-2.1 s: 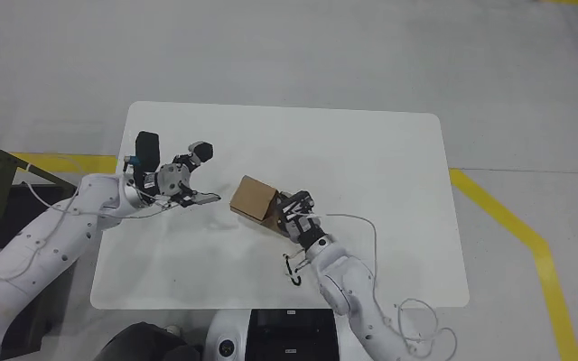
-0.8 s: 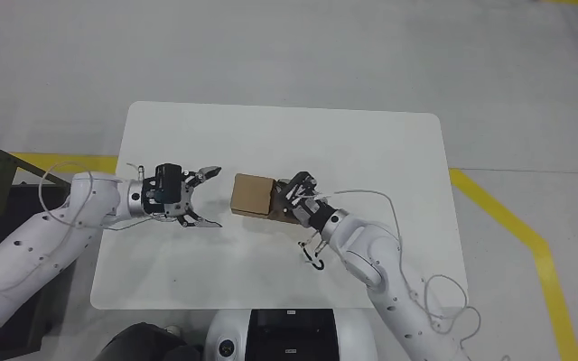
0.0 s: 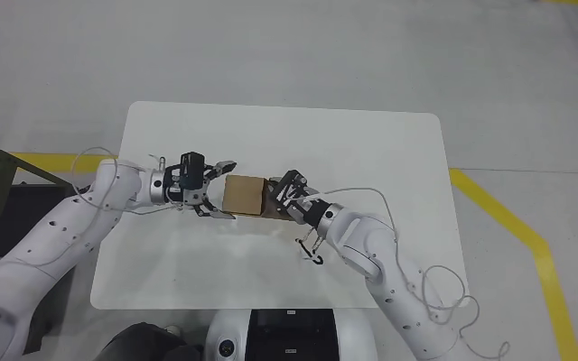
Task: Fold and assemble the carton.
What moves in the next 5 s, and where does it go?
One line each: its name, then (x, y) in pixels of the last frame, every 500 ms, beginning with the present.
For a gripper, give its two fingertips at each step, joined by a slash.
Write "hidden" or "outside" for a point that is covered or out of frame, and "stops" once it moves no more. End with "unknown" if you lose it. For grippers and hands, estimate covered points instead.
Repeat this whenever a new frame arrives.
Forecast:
brown cardboard carton: (252, 197) (253, 195) (254, 192) (255, 189) (257, 186) (257, 185) (257, 185) (260, 192) (265, 199) stops
robot's left gripper: (235, 163)/(233, 221) (242, 173)/(239, 216) (242, 174)/(240, 211) (233, 165)/(234, 202) (236, 168)/(236, 207) (234, 165)/(235, 206) (234, 168)/(234, 208) (237, 170)/(236, 212) (248, 180)/(244, 220) (249, 179)/(245, 218) (241, 180)/(238, 217)
robot's right gripper: (267, 186)/(268, 185) (266, 186)/(267, 186) (261, 190)/(277, 171) (286, 195)/(323, 176) (295, 194)/(302, 193) (305, 188)/(304, 201) (320, 177)/(310, 193) (304, 187)/(298, 196) (288, 193)/(283, 201) (294, 186)/(289, 199) (327, 183)/(308, 200)

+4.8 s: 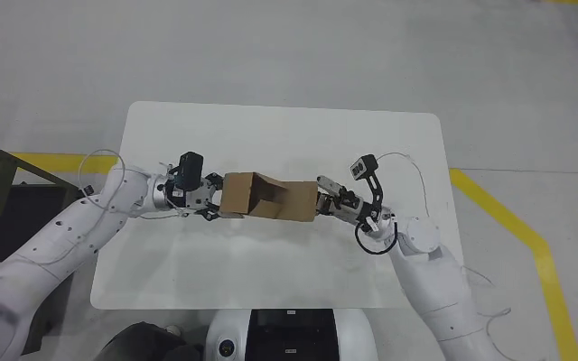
robot's left gripper: (246, 179)/(243, 218) (239, 179)/(236, 215) (243, 178)/(240, 214) (237, 160)/(236, 214) (240, 160)/(237, 221) (244, 169)/(242, 212) (238, 165)/(238, 207) (240, 168)/(239, 210) (245, 174)/(242, 215) stops
robot's right gripper: (321, 178)/(303, 198) (302, 191)/(300, 208) (288, 199)/(288, 200) (291, 197)/(291, 197) (288, 199)/(288, 199) (288, 199)/(288, 199) (304, 189)/(295, 203) (312, 186)/(298, 204) (282, 195)/(282, 195) (272, 201)/(273, 201) (285, 192)/(285, 192)

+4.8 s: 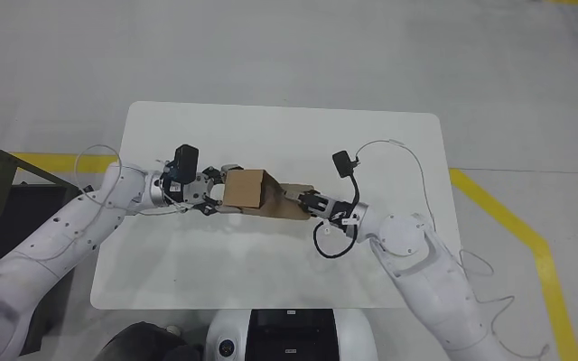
brown cardboard carton: (263, 195) (261, 196) (258, 196) (258, 194) (262, 190) (263, 185) (255, 190) (248, 193) stops
robot's right gripper: (284, 192)/(284, 192) (284, 185)/(288, 190) (274, 195)/(274, 195) (271, 189)/(278, 195) (313, 180)/(305, 195) (308, 187)/(307, 189) (283, 190)/(283, 190) (271, 191)/(270, 195) (263, 193)/(266, 199) stops

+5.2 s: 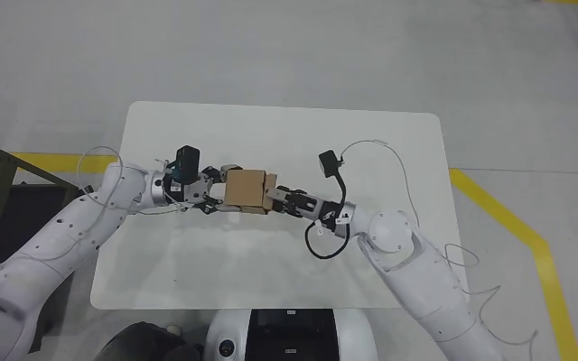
robot's left gripper: (242, 171)/(241, 211) (243, 172)/(242, 212) (243, 173)/(241, 213) (242, 171)/(241, 211) (242, 172)/(241, 211) (242, 171)/(241, 210) (242, 172)/(241, 211) (242, 172)/(241, 211) (236, 175)/(236, 211) (235, 164)/(237, 211) (198, 141)/(211, 195)
robot's right gripper: (266, 190)/(270, 195) (264, 191)/(269, 195) (259, 191)/(265, 195) (262, 193)/(267, 196) (256, 190)/(262, 193) (256, 185)/(268, 192) (260, 184)/(264, 186) (255, 181)/(262, 184) (295, 176)/(307, 189) (305, 180)/(316, 193) (322, 180)/(335, 180)

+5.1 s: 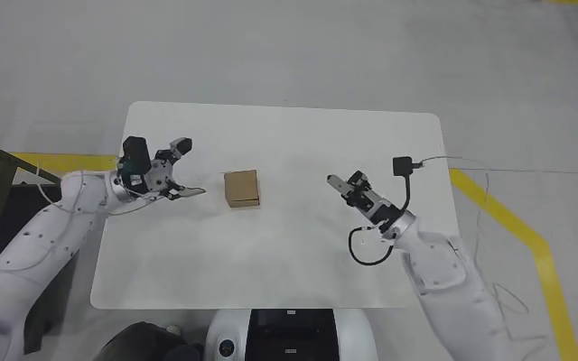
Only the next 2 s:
robot's left gripper: (190, 140)/(205, 195) (153, 121)/(176, 183) stops
robot's right gripper: (328, 179)/(345, 176) (362, 166)/(400, 156) (369, 160)/(411, 151) stops

